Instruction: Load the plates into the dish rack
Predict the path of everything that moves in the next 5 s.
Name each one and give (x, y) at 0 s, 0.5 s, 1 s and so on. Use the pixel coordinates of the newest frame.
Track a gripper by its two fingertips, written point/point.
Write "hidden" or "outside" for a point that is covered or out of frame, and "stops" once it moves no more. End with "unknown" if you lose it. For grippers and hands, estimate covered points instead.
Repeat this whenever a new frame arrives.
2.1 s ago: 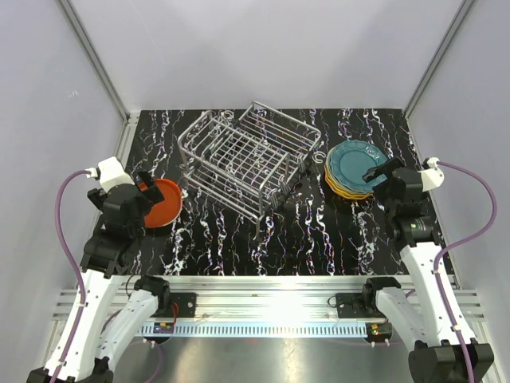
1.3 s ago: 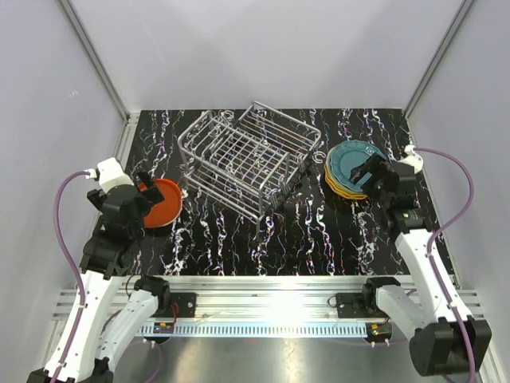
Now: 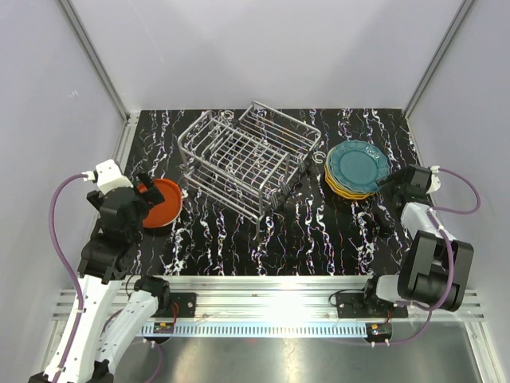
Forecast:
teal scalloped plate: (359, 166) (360, 167) (360, 167) (361, 167) (364, 165) (367, 164) (368, 162) (367, 165) (365, 167) (364, 158) (363, 140)
robot's left gripper: (121, 196)/(151, 182) (122, 196)/(152, 182) (122, 196)/(153, 182) (123, 196)/(153, 182) (123, 196)/(153, 182) (123, 196)/(153, 182) (123, 196)/(154, 182) (123, 196)/(154, 182) (123, 196)/(154, 182) (129, 194)/(160, 183) (162, 183)/(188, 176)
robot's right gripper: (379, 182)/(387, 197) (377, 177)/(384, 190) (376, 182)/(379, 188) (376, 187)/(377, 191) (377, 190)/(379, 193) (385, 179)/(386, 180) (388, 172)/(388, 172) (388, 171)/(388, 171) (387, 172)/(388, 173) (390, 164)/(390, 165) (391, 144)/(391, 144)

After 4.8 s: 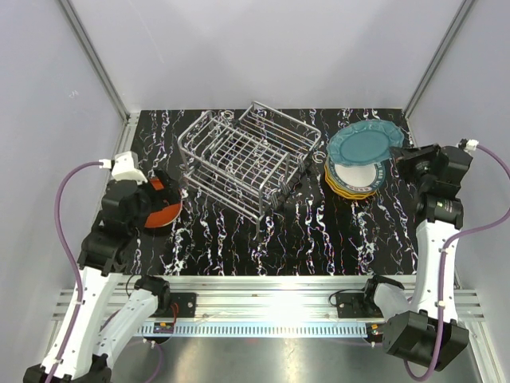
teal scalloped plate: (365, 143) (358, 133) (346, 126) (323, 134) (318, 145) (316, 146) (313, 144) (307, 149) (290, 151) (250, 144) (225, 135)
robot's left gripper: (148, 190)/(177, 182) (196, 180)/(213, 172) (248, 176)/(263, 167) (282, 165)/(297, 149) (293, 150)/(304, 135) (294, 155)/(300, 145) (294, 149)/(295, 147) (288, 152)/(289, 150) (270, 154)/(272, 152) (232, 143)/(234, 142) (198, 127)/(202, 128)
robot's right gripper: (392, 149)/(392, 149) (387, 139)/(387, 139) (379, 130)/(379, 130) (359, 134)/(359, 134) (352, 144)/(353, 145) (350, 144)/(350, 145) (349, 144)/(349, 144) (343, 141)/(344, 153) (342, 142)/(345, 155) (344, 139)/(348, 151) (343, 141)/(350, 151)

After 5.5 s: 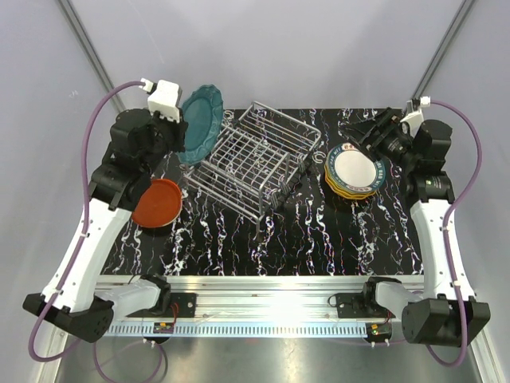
teal scalloped plate: (199, 124) (188, 112) (191, 110) (194, 111) (196, 116) stops
robot's left gripper: (181, 120)/(185, 121) (172, 106)/(176, 108) (176, 103)/(180, 104) (181, 104)/(185, 105) (184, 108)/(187, 110) (184, 108)/(190, 111) (174, 96)/(197, 105) (147, 81)/(184, 90) (140, 135)/(176, 138) (125, 163)/(160, 160) (111, 171)/(146, 162)
robot's right gripper: (341, 127)/(350, 138) (339, 121)/(348, 130) (338, 121)/(347, 130) (337, 122)/(347, 131) (337, 122)/(346, 132) (336, 123)/(345, 133) (336, 124)/(345, 133) (336, 125)/(345, 135) (358, 137)/(368, 147) (372, 167)/(382, 181) (382, 180)/(391, 195)

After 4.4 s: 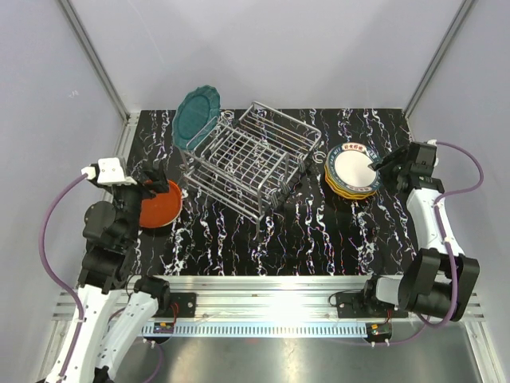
robot's left gripper: (126, 162)/(161, 159) (112, 171)/(147, 162) (111, 171)/(146, 162) (112, 171)/(147, 162) (113, 171)/(148, 162) (115, 172)/(150, 164) (116, 172)/(151, 164) (117, 171)/(152, 163) stops
robot's right gripper: (371, 166)/(380, 179) (384, 177)/(393, 193) (374, 182)/(381, 195) (373, 186)/(376, 191) (377, 188)/(377, 189) (376, 190)/(376, 191) (374, 190)/(376, 195) (370, 187)/(375, 197) (367, 184)/(374, 196) (369, 185)/(372, 192) (370, 189)/(372, 193)

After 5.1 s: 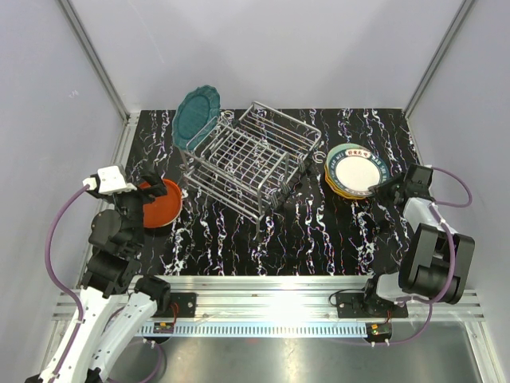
white plate with lettered green rim: (359, 172) (362, 169) (366, 158) (372, 129) (311, 126) (262, 147) (241, 154) (233, 153) (213, 142) (191, 127) (193, 127)
robot's left gripper: (120, 171)/(154, 163) (119, 171)/(154, 164) (120, 171)/(155, 164) (148, 156)/(181, 158) (194, 156)/(217, 162) (211, 154)/(230, 159) (222, 163)/(228, 164) (222, 166)/(224, 167) (199, 148)/(201, 148) (171, 136)/(174, 137) (176, 134)/(179, 135)
robot's right gripper: (371, 189)/(373, 193) (376, 183)/(377, 183) (380, 176)/(380, 176) (390, 152)/(390, 152) (342, 137)/(342, 137) (284, 156)/(284, 156) (269, 157)/(269, 157) (263, 155)/(269, 156) (268, 154)/(280, 156) (274, 157)/(291, 157) (283, 150)/(300, 152)

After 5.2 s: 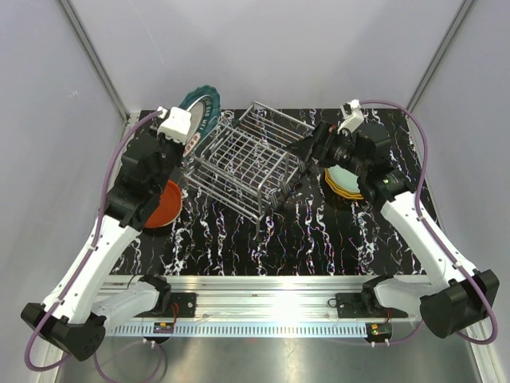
white plate with lettered green rim: (194, 127) (195, 126) (194, 124) (196, 127) (201, 127) (206, 126) stops
robot's left gripper: (175, 133)/(178, 134) (177, 130)/(179, 131) (177, 128)/(179, 129) (179, 130)/(181, 131) (176, 127)/(187, 130) (173, 126)/(191, 132) (166, 122)/(188, 129) (159, 122)/(184, 127) (153, 123)/(184, 129) (142, 120)/(179, 124) (132, 127)/(171, 129)
robot's right gripper: (288, 147)/(305, 149) (293, 145)/(309, 148) (295, 146)/(311, 149) (296, 147)/(312, 151) (297, 147)/(313, 152) (297, 148)/(313, 152) (297, 149)/(311, 153) (296, 150)/(310, 154) (297, 151)/(311, 155) (300, 152)/(314, 156) (321, 153)/(340, 162)

